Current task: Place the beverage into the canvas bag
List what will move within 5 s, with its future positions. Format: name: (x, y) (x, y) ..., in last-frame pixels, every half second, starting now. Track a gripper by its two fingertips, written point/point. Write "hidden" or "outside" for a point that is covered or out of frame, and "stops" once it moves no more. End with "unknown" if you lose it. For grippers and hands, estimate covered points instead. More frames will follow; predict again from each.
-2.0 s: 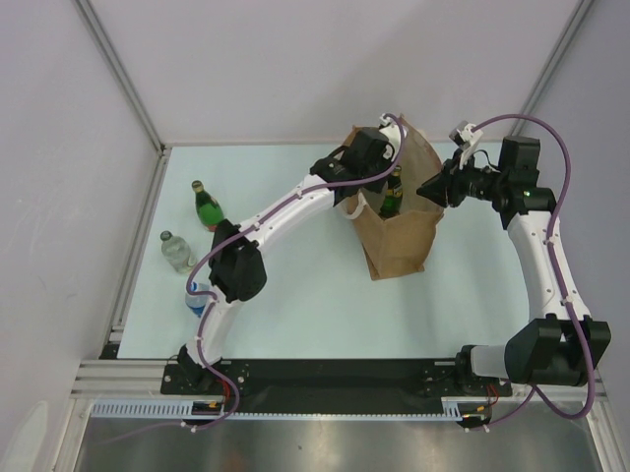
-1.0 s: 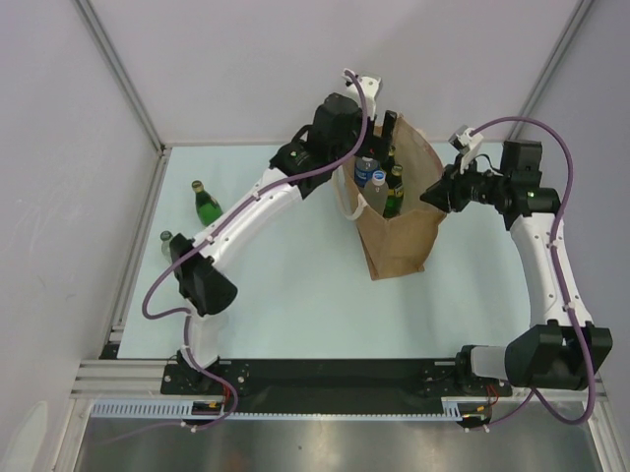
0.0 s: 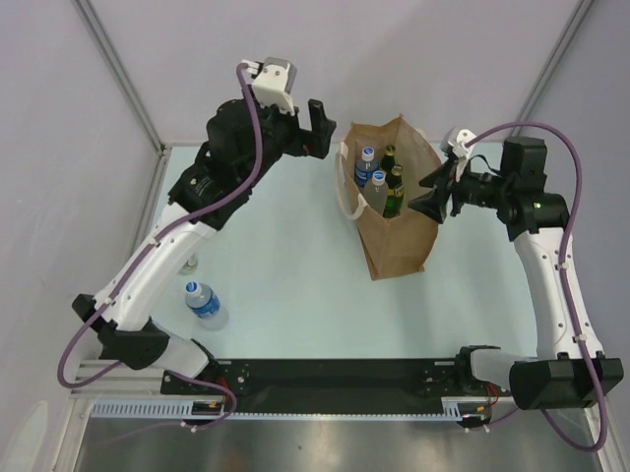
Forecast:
blue-labelled water bottle: (206, 305) (206, 305) (206, 305) (206, 305) (206, 305) (206, 305) (213, 307) (279, 234) (349, 163) (402, 157) (415, 193)
robot's left gripper: (291, 111)/(333, 121) (234, 135)/(277, 139) (192, 162)/(237, 160) (150, 204)/(194, 192) (119, 226)/(162, 207) (110, 231)/(153, 210) (112, 231)/(154, 210) (164, 211)/(205, 196) (231, 196)/(265, 186) (311, 203)/(336, 191) (344, 198)/(370, 188)
robot's right gripper: (408, 203)/(419, 183) (351, 220)/(353, 195) (289, 249)/(284, 222) (236, 291)/(224, 258) (199, 307)/(191, 276) (190, 305)/(186, 282) (201, 294)/(199, 284) (272, 214)/(273, 202) (349, 125)/(354, 115) (407, 120)/(416, 111) (415, 178)/(422, 167)

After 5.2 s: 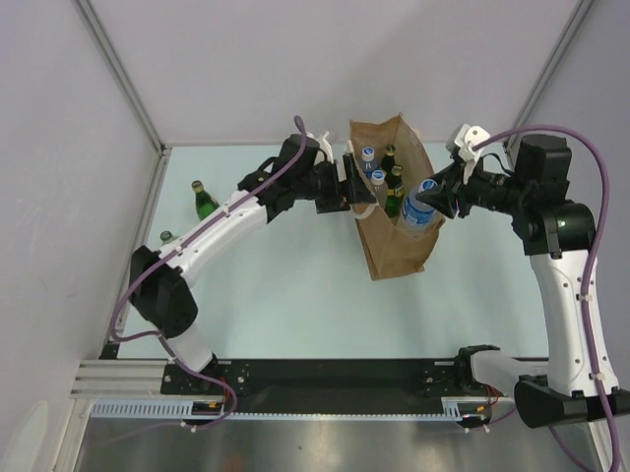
blue-labelled water bottle: (417, 207) (419, 205) (421, 203) (412, 197) (398, 204) stops
robot's left gripper: (350, 208)/(375, 201) (357, 208)/(383, 203) (374, 212)/(380, 211) (375, 212)/(379, 211) (372, 210)/(376, 209) (353, 189)/(371, 184) (285, 156)/(318, 155) (209, 180)/(245, 169) (181, 200)/(212, 185) (184, 194)/(202, 184) (188, 194)/(203, 187)
robot's right gripper: (418, 193)/(425, 182) (415, 200)/(421, 190) (419, 187)/(426, 179) (411, 176)/(419, 170) (397, 184)/(404, 178) (396, 189)/(408, 175) (403, 171)/(423, 149) (401, 172)/(421, 151) (400, 178)/(420, 158) stops

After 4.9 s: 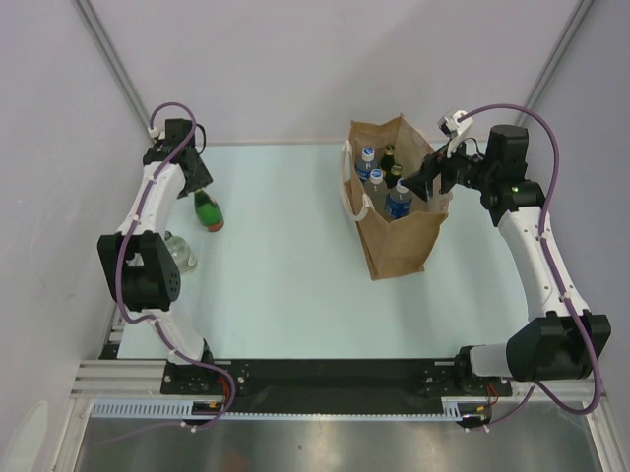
green glass bottle: (208, 207) (219, 207) (233, 207) (278, 190) (319, 172) (359, 178) (384, 176) (394, 192) (391, 205) hidden hidden
robot's left gripper: (187, 194)/(202, 186) (193, 194)/(203, 190) (222, 189)/(232, 188) (277, 165)/(288, 168) (311, 133)/(322, 136) (351, 136)/(362, 139) (383, 131)/(392, 133) (396, 151)/(406, 154) (394, 184)/(402, 190) (389, 202)/(396, 209) (384, 197)/(395, 207)
robot's right gripper: (402, 181)/(422, 162) (403, 181)/(423, 161) (400, 193)/(417, 171) (403, 230)/(407, 199) (408, 250)/(409, 227) (406, 249)/(407, 229) (405, 246)/(406, 236) (405, 237)/(405, 237) (406, 236)/(406, 236) (410, 230)/(410, 230) (410, 229)/(410, 229)

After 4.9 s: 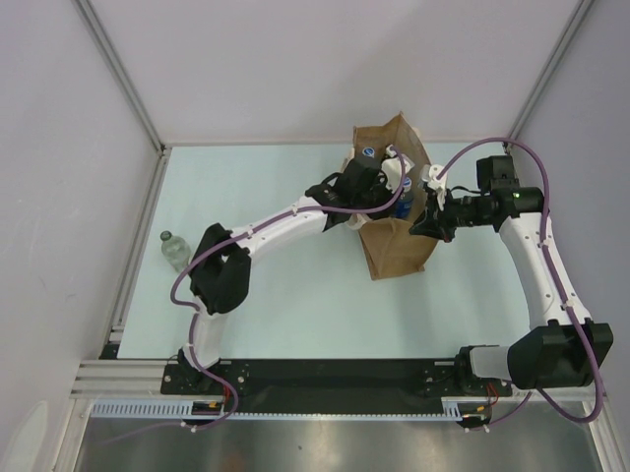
clear glass bottle: (178, 253) (178, 253) (178, 253) (178, 253) (178, 253) (177, 251) (177, 250) (183, 249) (215, 246) (275, 236) (299, 220)
robot's left gripper: (387, 201)/(394, 209) (361, 152)/(392, 173) (256, 159)/(295, 159) (195, 231)/(228, 208) (164, 262)/(184, 238) (157, 254)/(174, 235) (157, 245)/(172, 230) (162, 235)/(171, 229) (201, 229)/(211, 226) (263, 216)/(273, 217) (288, 200)/(298, 200)
robot's right gripper: (410, 230)/(410, 230) (411, 227)/(411, 227) (399, 243)/(400, 231) (397, 248)/(399, 226) (397, 249)/(400, 227) (397, 248)/(401, 226) (398, 248)/(401, 226) (398, 248)/(401, 226) (393, 246)/(398, 216) (377, 243)/(379, 210) (335, 243)/(338, 208)

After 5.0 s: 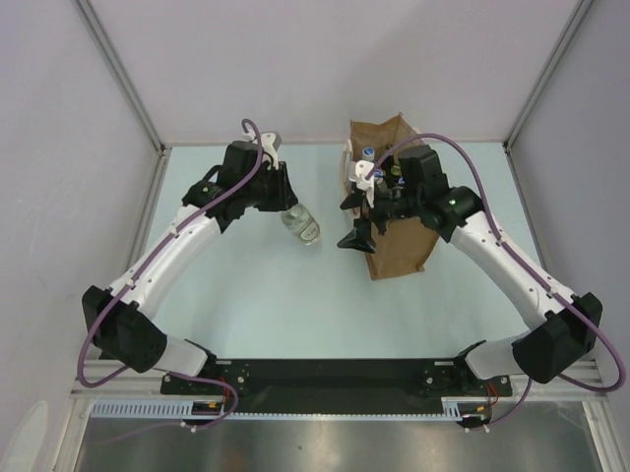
clear glass bottle: (299, 220) (307, 222) (310, 220) (311, 219) (315, 214) (322, 203) (325, 195) (323, 194) (322, 202) (321, 215) (320, 229)
robot's left gripper: (287, 200)/(297, 200) (294, 202)/(303, 201) (294, 200)/(304, 198) (296, 198)/(305, 196) (275, 175)/(297, 167) (260, 208)/(289, 217) (302, 203)/(325, 224) (315, 195)/(339, 213) (319, 196)/(339, 211) (320, 212)/(337, 227) (317, 227)/(334, 241)
robot's right gripper: (337, 244)/(340, 209) (305, 239)/(318, 207) (295, 236)/(311, 207) (292, 229)/(303, 207) (294, 232)/(305, 212) (311, 203)/(324, 192) (305, 193)/(320, 186) (300, 194)/(314, 187) (300, 194)/(315, 187) (304, 188)/(319, 179) (308, 186)/(323, 176)

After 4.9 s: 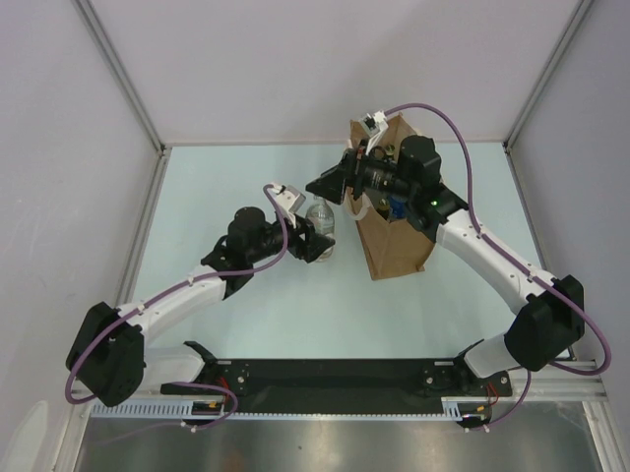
clear glass bottle: (320, 228) (320, 232) (320, 232) (331, 216) (359, 182) (399, 171) (423, 183) (421, 206) hidden hidden hidden
robot's left gripper: (317, 226)/(334, 240) (318, 228)/(334, 242) (318, 228)/(334, 243) (321, 216)/(339, 233) (304, 186)/(329, 209) (283, 192)/(313, 211) (279, 201)/(309, 218) (276, 204)/(305, 221) (273, 209)/(302, 225) (270, 209)/(300, 224) (263, 195)/(295, 207)
robot's right gripper: (307, 185)/(321, 175) (311, 197)/(325, 190) (312, 199)/(315, 197) (316, 186)/(321, 182) (358, 147)/(364, 143) (420, 124)/(428, 122) (425, 155)/(433, 152) (414, 190)/(421, 186) (406, 212)/(413, 207) (402, 222)/(411, 212) (413, 176)/(439, 153)

